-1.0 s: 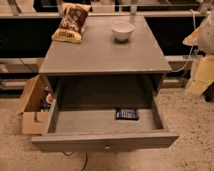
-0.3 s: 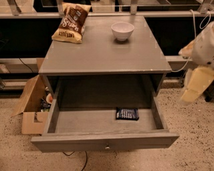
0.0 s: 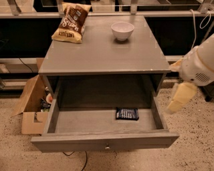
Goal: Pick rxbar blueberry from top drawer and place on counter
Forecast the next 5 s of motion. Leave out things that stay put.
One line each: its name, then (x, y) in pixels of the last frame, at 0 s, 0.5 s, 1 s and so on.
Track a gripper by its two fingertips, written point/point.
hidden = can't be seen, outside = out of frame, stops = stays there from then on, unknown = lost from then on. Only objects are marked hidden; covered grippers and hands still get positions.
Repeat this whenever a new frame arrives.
dark blue rxbar blueberry bar: (127, 114) (127, 114) (127, 114) (127, 114) (127, 114) (127, 114) (127, 114) (127, 114) (127, 114) (130, 111) (136, 105)
robot gripper with yellow fingers: (169, 68)/(168, 112) (156, 76)/(149, 116) (146, 83)/(142, 120) (137, 88)/(134, 124) (133, 90)/(130, 124) (130, 93)/(127, 126) (126, 97)/(125, 128) (125, 99)/(124, 127) (123, 102)/(122, 121) (125, 103)/(125, 114) (132, 96)/(131, 108)

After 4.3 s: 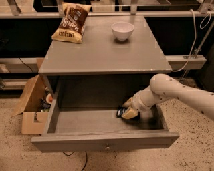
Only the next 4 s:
dark blue rxbar blueberry bar: (128, 113) (134, 107) (140, 101) (144, 93) (142, 69) (139, 52) (137, 45) (135, 47) (129, 53)
robot gripper with yellow fingers: (122, 106)/(122, 117) (129, 98)/(129, 110) (136, 91)/(136, 104) (141, 83)/(140, 96) (137, 60)/(138, 74) (134, 42)/(134, 55) (132, 35)/(131, 47) (133, 32)/(131, 47) (136, 26)/(132, 48)

